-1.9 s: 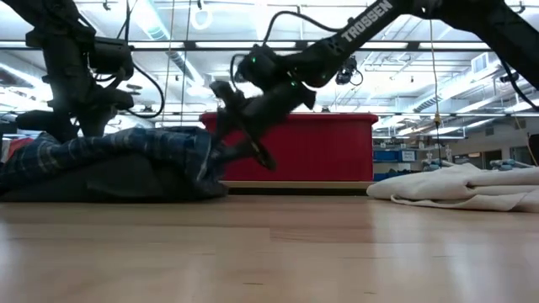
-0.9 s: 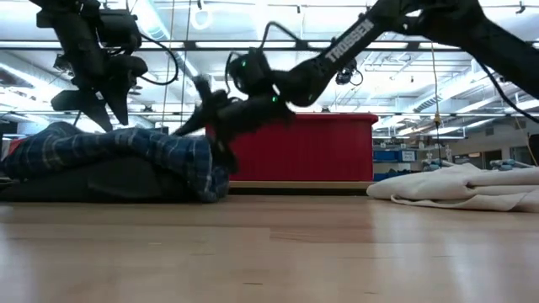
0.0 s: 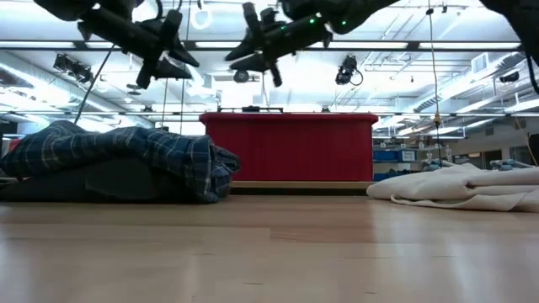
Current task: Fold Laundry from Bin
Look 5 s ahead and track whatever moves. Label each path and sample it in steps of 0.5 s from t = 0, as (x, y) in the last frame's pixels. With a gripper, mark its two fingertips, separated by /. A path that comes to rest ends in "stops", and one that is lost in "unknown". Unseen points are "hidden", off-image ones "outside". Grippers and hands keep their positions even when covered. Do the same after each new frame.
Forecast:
red plastic bin: (289, 147) (289, 147) (289, 147) (289, 147) (289, 147) (289, 147) (282, 144) (275, 140) (273, 146) (276, 137) (276, 140)
robot's left gripper: (193, 78)/(200, 66) (210, 74)/(218, 65) (213, 84)/(222, 78) (193, 105)/(206, 97) (200, 129)/(214, 119) (208, 131)/(219, 122) (209, 129)/(214, 126) (193, 120)/(198, 117) (172, 128)/(185, 122) (171, 89)/(185, 81) (230, 102)/(243, 94)
robot's right gripper: (228, 57)/(233, 65) (279, 47)/(284, 55) (309, 64)/(319, 79) (333, 77)/(344, 87) (359, 88)/(372, 95) (356, 124)/(370, 133) (350, 125)/(354, 128) (349, 116)/(354, 119) (366, 123)/(375, 126) (376, 90)/(391, 96) (345, 49)/(354, 59)

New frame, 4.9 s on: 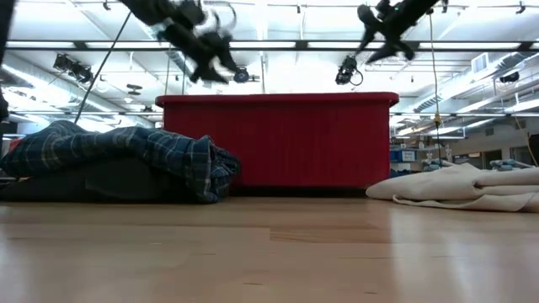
grey t-shirt: hidden hidden hidden (246, 128) (249, 101) (259, 63) (244, 52) (187, 151) (169, 151) (152, 151) (173, 130)
robot's left gripper: (229, 84)/(241, 74) (227, 145)/(241, 141) (229, 154)/(233, 154) (243, 89)/(243, 89) (255, 13)/(255, 13) outside outside outside outside outside outside
robot's right gripper: (354, 54)/(364, 62) (329, 68)/(337, 78) (333, 74)/(341, 84) (326, 65)/(332, 77) (312, 27)/(317, 42) outside outside/(371, 15) outside/(395, 12) outside/(333, 20) (257, 87)/(257, 110) (235, 188)/(236, 190)

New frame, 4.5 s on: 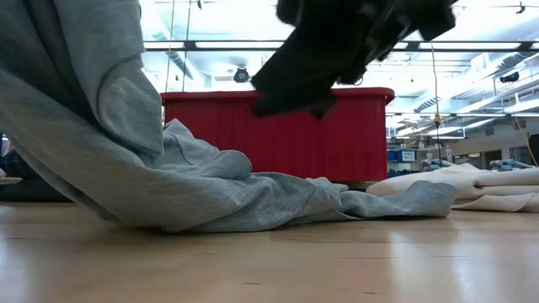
grey t-shirt: (152, 151) (173, 130) (194, 109) (269, 151) stops
robot's left gripper: outside outside outside outside outside (95, 38)/(133, 22) (218, 81)/(239, 73) (204, 25)/(214, 17) (138, 91)/(151, 79) (92, 183)/(121, 160) (104, 229)/(144, 194)
robot's right gripper: (257, 87)/(257, 110) (235, 188)/(236, 190) outside outside outside outside outside outside/(487, 46) (416, 14)/(420, 62) (382, 75)/(402, 110) (389, 113)/(415, 155)

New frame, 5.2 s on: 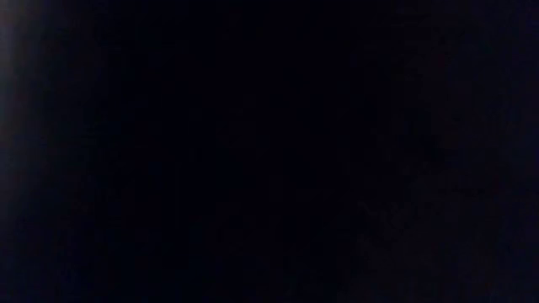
grey t-shirt: (269, 151) (304, 174) (338, 197) (365, 209) (379, 206) (379, 206) (379, 204) (377, 190) (375, 177) (363, 125) (344, 85)
robot's left gripper: (108, 234)/(136, 211) (107, 218)/(110, 215) (188, 100)/(189, 98) (157, 148)/(170, 132) (201, 139)/(219, 117) (214, 184)/(243, 157) (221, 180)/(250, 162) (218, 188)/(223, 186) (281, 57)/(282, 57) outside outside
robot's right gripper: (394, 135)/(407, 179) (353, 177)/(363, 214) (411, 174)/(412, 174) (523, 128)/(523, 128) (529, 134)/(529, 134) (529, 134)/(529, 135) (522, 133)/(522, 133) (516, 137)/(516, 137) (502, 82)/(502, 82) outside outside

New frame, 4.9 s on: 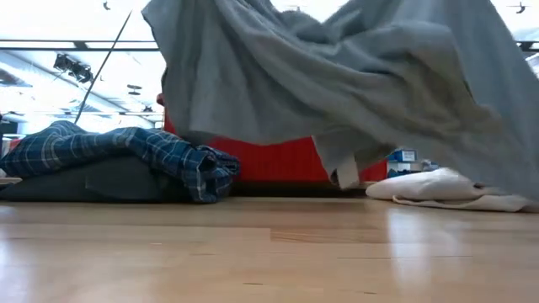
grey t-shirt: (354, 84) (307, 88) (303, 97) (303, 97) (310, 88) (320, 88) (284, 115) (269, 157) (272, 169) (277, 183) (271, 208)
clear spray bottle: hidden hidden hidden hidden hidden hidden hidden hidden hidden (19, 114) (32, 114)
robot's left gripper: outside outside outside outside outside outside outside outside outside (70, 110)/(71, 110) (77, 102)/(98, 101)

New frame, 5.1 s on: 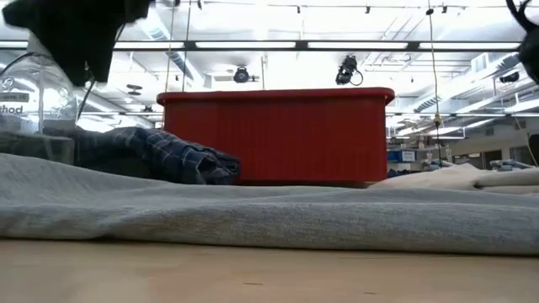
grey t-shirt: (269, 214) (269, 214) (269, 214) (269, 214) (269, 214) (269, 214) (269, 214) (269, 214) (273, 213) (298, 212) (328, 212)
robot's left gripper: (79, 88)/(101, 84) (180, 63)/(196, 51) (170, 121)/(180, 119) (85, 129)/(99, 124) outside outside (134, 15)/outside (74, 14)/outside (43, 101)/(111, 41) (86, 214)/(137, 175) (152, 220)/(199, 185)
robot's right gripper: outside outside (534, 40)/outside outside outside outside (444, 8)/(436, 51) (281, 104)/(279, 118) (259, 198)/(256, 201) (341, 225)/(342, 226) (324, 159)/(327, 169)

